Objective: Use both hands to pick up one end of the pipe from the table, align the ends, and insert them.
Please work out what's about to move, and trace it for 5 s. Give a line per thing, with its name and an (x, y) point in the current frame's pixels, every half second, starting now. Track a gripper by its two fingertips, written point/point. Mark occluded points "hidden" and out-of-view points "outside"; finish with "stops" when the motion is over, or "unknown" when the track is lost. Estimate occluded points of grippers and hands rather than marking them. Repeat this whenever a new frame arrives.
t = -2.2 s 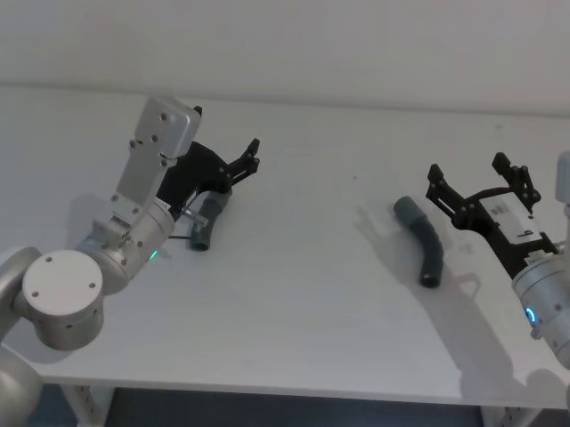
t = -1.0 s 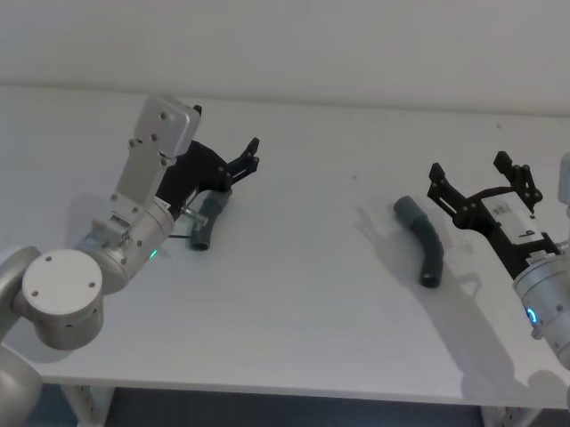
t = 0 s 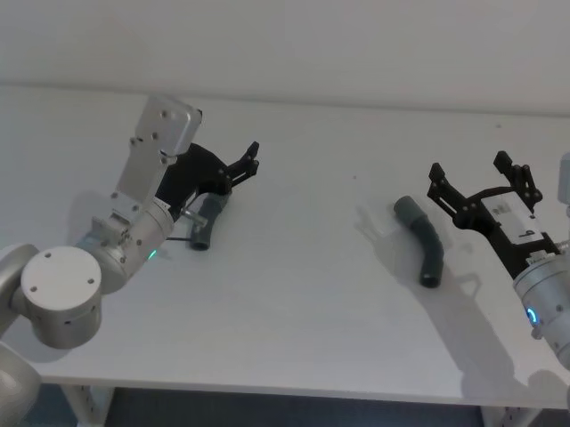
left gripper: (199, 111)/(256, 143) (190, 133)/(246, 160) (184, 152)/(238, 176) (180, 167)/(234, 189) (173, 178)/(227, 199) (176, 184)/(228, 207) (180, 186)/(231, 209) (188, 188)/(227, 206) (195, 190)/(221, 203) stops

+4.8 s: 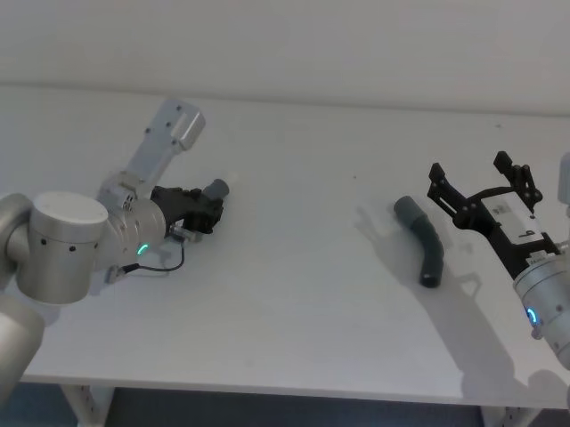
right gripper: (436, 165)/(501, 153) (436, 173)/(502, 159) (436, 206)/(500, 185) (425, 225)/(486, 199) (411, 228)/(470, 203) (402, 231)/(459, 210) (395, 235)/(452, 216) (393, 236)/(447, 220) (394, 236)/(443, 223) (396, 236)/(439, 225) (399, 235)/(436, 226)

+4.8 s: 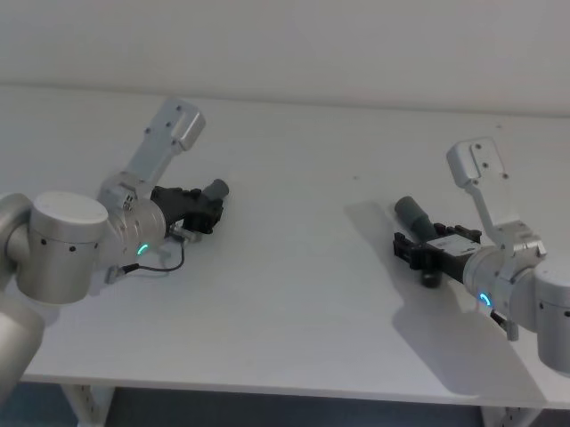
gray hose with white connector: (203, 206) (203, 206) (203, 206) (203, 206) (202, 203) (201, 194) (201, 178) (204, 170) (216, 176) (227, 188) (235, 196)
gray hose with open socket: (425, 239) (424, 239) (421, 240) (418, 241) (417, 238) (417, 228) (407, 214) (396, 210) (383, 224) (372, 235) (364, 239)
left gripper: (198, 191)/(219, 202) (198, 191)/(219, 202) (198, 191)/(219, 202) (198, 191)/(219, 202) (197, 189)/(219, 200) (197, 180)/(218, 192) (200, 161)/(220, 177) (208, 151)/(224, 171) (222, 157)/(234, 180) (235, 169)/(244, 193) (245, 176)/(252, 203)
right gripper: (398, 235)/(437, 226) (401, 234)/(435, 227) (404, 234)/(433, 227) (407, 234)/(431, 228) (409, 231)/(430, 225) (406, 221)/(428, 215) (394, 207)/(415, 198) (380, 205)/(400, 191) (366, 223)/(382, 203) (355, 236)/(369, 215) (348, 240)/(361, 218)

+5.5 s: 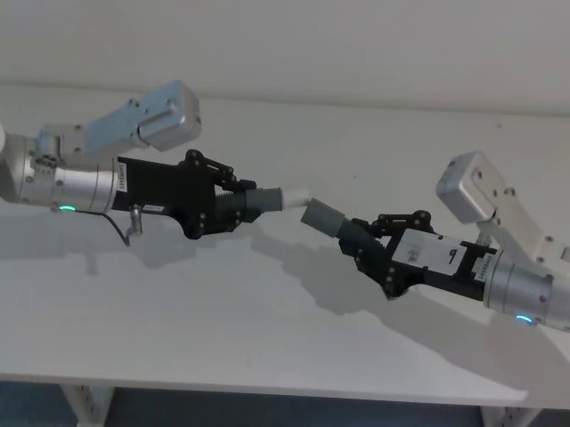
right gripper: (341, 243)/(354, 221) (341, 242)/(354, 219) (346, 243)/(358, 220) (350, 242)/(363, 220) (352, 242)/(365, 220) (349, 245)/(362, 222) (347, 245)/(361, 222) (347, 244)/(360, 222) (346, 243)/(359, 222) (345, 242)/(357, 221) (344, 238)/(357, 217)

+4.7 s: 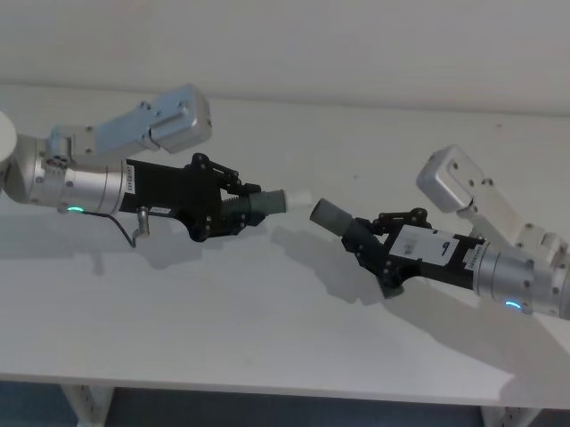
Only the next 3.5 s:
gray hose with white connector: (248, 206) (246, 207) (248, 209) (252, 209) (255, 212) (260, 219) (260, 222) (258, 223)
gray hose with open socket: (358, 241) (359, 236) (360, 238) (360, 241) (362, 239) (366, 237) stops
left gripper: (260, 188)/(265, 216) (258, 190)/(263, 219) (260, 191)/(265, 219) (263, 191)/(269, 218) (267, 194)/(272, 222) (273, 201)/(277, 230) (275, 205)/(278, 233) (273, 206)/(275, 235)

